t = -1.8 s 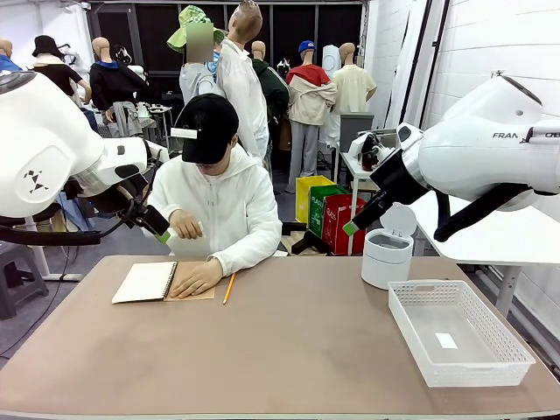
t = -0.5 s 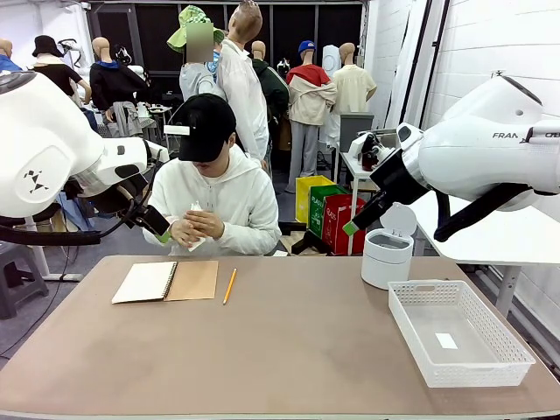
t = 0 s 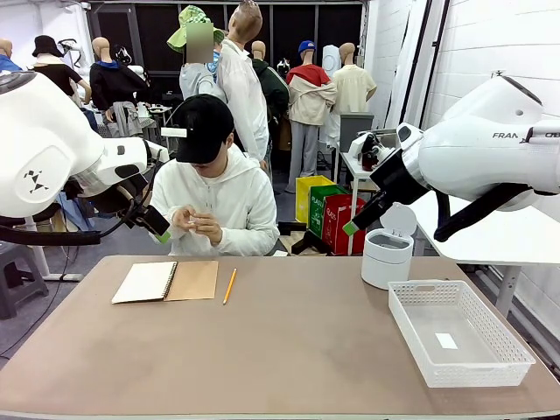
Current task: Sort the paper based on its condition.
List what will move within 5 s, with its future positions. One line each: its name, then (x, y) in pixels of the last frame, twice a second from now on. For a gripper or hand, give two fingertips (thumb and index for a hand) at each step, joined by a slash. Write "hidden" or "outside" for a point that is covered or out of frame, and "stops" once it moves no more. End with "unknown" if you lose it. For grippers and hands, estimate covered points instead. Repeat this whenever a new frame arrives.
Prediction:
white paper sheet: (191, 223) (192, 232) (182, 232) (193, 235) (205, 237) (240, 296) (263, 335) stops
orange pencil: (229, 286) (229, 286) (229, 286) (229, 286) (229, 286) (229, 286) (231, 286) (233, 284) (220, 275) (189, 260) (158, 245)
hand on the left: (191, 210)/(193, 221) (190, 224)/(194, 236) (179, 225)/(186, 234) (178, 228)/(185, 239) (177, 231)/(185, 243) (177, 234)/(183, 245) (179, 236)/(181, 246) (179, 236)/(181, 245) (174, 234)/(177, 244) (164, 234)/(167, 243) (154, 234)/(156, 243)
hand on the right: (197, 215)/(190, 218) (191, 225)/(182, 229) (182, 221)/(173, 228) (190, 226)/(185, 230) (199, 231)/(197, 232) (218, 253)/(226, 260) (228, 267)/(240, 274) (231, 273)/(238, 276) (223, 270)/(228, 276) (199, 269)/(199, 279) (176, 268)/(171, 281)
robot's right gripper: (364, 214)/(346, 231) (364, 214)/(346, 231) (364, 214)/(346, 231) (364, 214)/(346, 231) (364, 214)/(346, 231) (364, 214)/(346, 231) (364, 214)/(346, 231) (364, 214)/(346, 231) (359, 217)/(342, 235) (329, 242)/(315, 263) (316, 267)/(304, 288)

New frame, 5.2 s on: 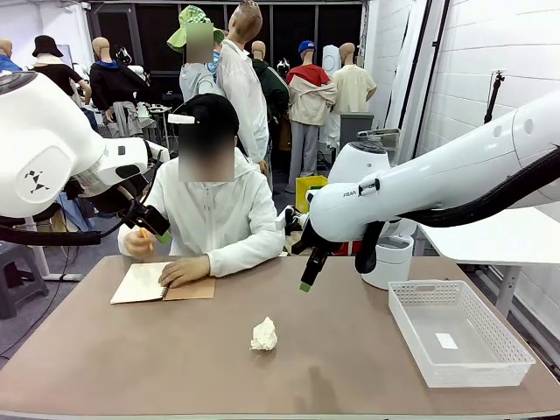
white paper sheet: (263, 335) (263, 335) (263, 335) (263, 335) (263, 335) (264, 335) (266, 334) (269, 333) (272, 329) (309, 282) (336, 249)
orange pencil: (146, 239) (130, 267) (134, 268) (136, 271) (137, 270) (138, 269) (133, 270) stops
hand on the left: (150, 234)/(152, 242) (146, 277)/(148, 288) (151, 277)/(150, 288) stops
hand on the right: (166, 268)/(160, 283) (172, 267)/(162, 285) (172, 275)/(157, 298) stops
robot's right gripper: (315, 268)/(303, 290) (316, 267)/(304, 289) (292, 284)/(281, 307) (281, 302)/(273, 325) (273, 317)/(265, 339) (269, 324)/(262, 345) (269, 327)/(262, 348) (268, 336)/(263, 349) (267, 338)/(265, 343) (297, 297)/(295, 302) (341, 246)/(339, 251)

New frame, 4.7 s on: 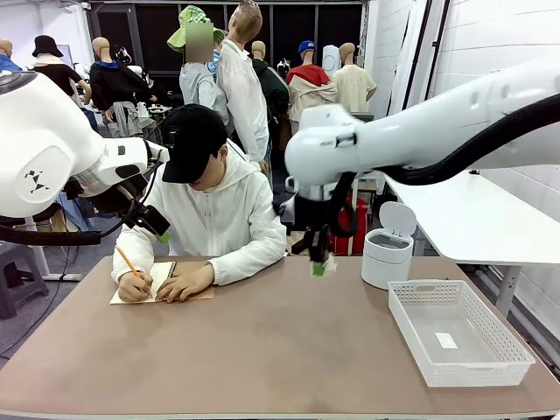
white paper sheet: (324, 263) (344, 239) (350, 233) (365, 220) (389, 207) (393, 211) (392, 221) (392, 228) (394, 233) hidden hidden
hand on the left: (150, 280)/(150, 291) (150, 280)/(150, 292) (149, 280)/(148, 291) (148, 279)/(146, 291) (147, 279)/(145, 290) (145, 279)/(143, 290) (141, 279)/(140, 290) stops
robot's right gripper: (318, 272)/(316, 277) (344, 238)/(342, 243) (342, 241)/(340, 245) (363, 220)/(360, 225) (388, 209)/(384, 214) (394, 212)/(390, 218) (392, 222)/(388, 227) (392, 230)/(389, 235) (394, 227)/(388, 236) (396, 221)/(383, 238) (390, 218)/(376, 237)

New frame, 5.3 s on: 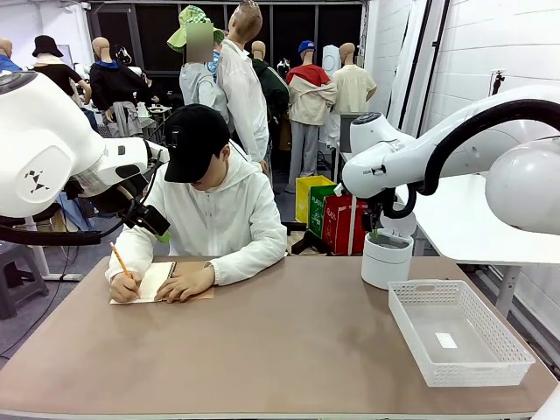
orange pencil: (125, 270) (120, 270) (121, 271) (120, 271) (119, 271) (120, 270) (120, 270) (114, 271) (111, 272) stops
hand on the left: (138, 279)/(137, 291) (133, 279)/(132, 291) (134, 280)/(134, 292) (135, 280)/(134, 292) (133, 280)/(132, 292) (133, 279)/(131, 291) (133, 279)/(130, 291) (128, 280)/(128, 292) (126, 281)/(128, 292) stops
robot's right gripper: (390, 218)/(375, 237) (391, 218)/(376, 237) (391, 218)/(376, 237) (373, 213)/(360, 232) (342, 222)/(336, 242) (345, 224)/(343, 245) (347, 227)/(345, 247) (346, 226)/(344, 245) (343, 214)/(336, 229) (340, 207)/(333, 221) (348, 206)/(341, 223)

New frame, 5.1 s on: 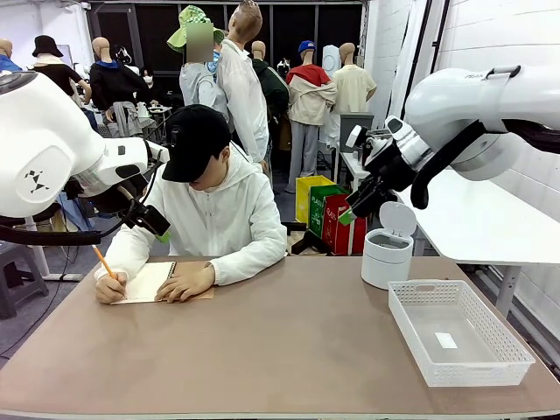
orange pencil: (109, 271) (107, 271) (108, 272) (107, 271) (107, 272) (107, 272) (105, 272) (105, 272) (105, 272) (103, 272) (140, 273)
hand on the left: (123, 280)/(123, 292) (121, 280)/(121, 291) (122, 280)/(122, 292) (120, 280)/(120, 291) (121, 281)/(120, 292) (120, 280)/(118, 292) (118, 280)/(117, 291) (118, 280)/(116, 291) (117, 281)/(113, 291) (109, 285)/(104, 292) (130, 283)/(118, 289)
hand on the right: (172, 276)/(155, 298) (172, 276)/(155, 298) (172, 276)/(155, 298) (172, 276)/(155, 298) (172, 276)/(155, 298) (172, 276)/(155, 298) (172, 276)/(155, 298) (172, 276)/(155, 298) (172, 276)/(155, 298) (172, 276)/(155, 298) (177, 274)/(169, 290)

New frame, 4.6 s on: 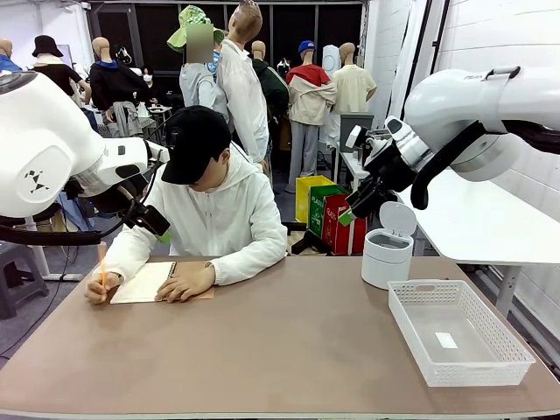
orange pencil: (102, 272) (150, 273) (197, 276) (234, 284) stops
white paper sheet: (143, 283) (143, 283) (143, 282) (143, 281) (143, 280) (147, 276) (152, 271) (160, 262) (168, 254) (176, 247) (186, 242)
hand on the left: (108, 286)/(102, 292) (135, 282)/(121, 288) (158, 281)/(139, 287) (159, 287)/(147, 294) (161, 286)/(149, 296) (167, 279)/(155, 291) (172, 270)/(159, 283) (174, 259)/(161, 272) (177, 249)/(164, 261) (179, 242)/(171, 254) (185, 231)/(187, 239)
hand on the right: (172, 276)/(155, 298) (179, 274)/(172, 288) (194, 274)/(197, 280) (223, 278)/(230, 280) (195, 263)/(194, 277) (183, 275)/(178, 288) (176, 282)/(168, 295) stops

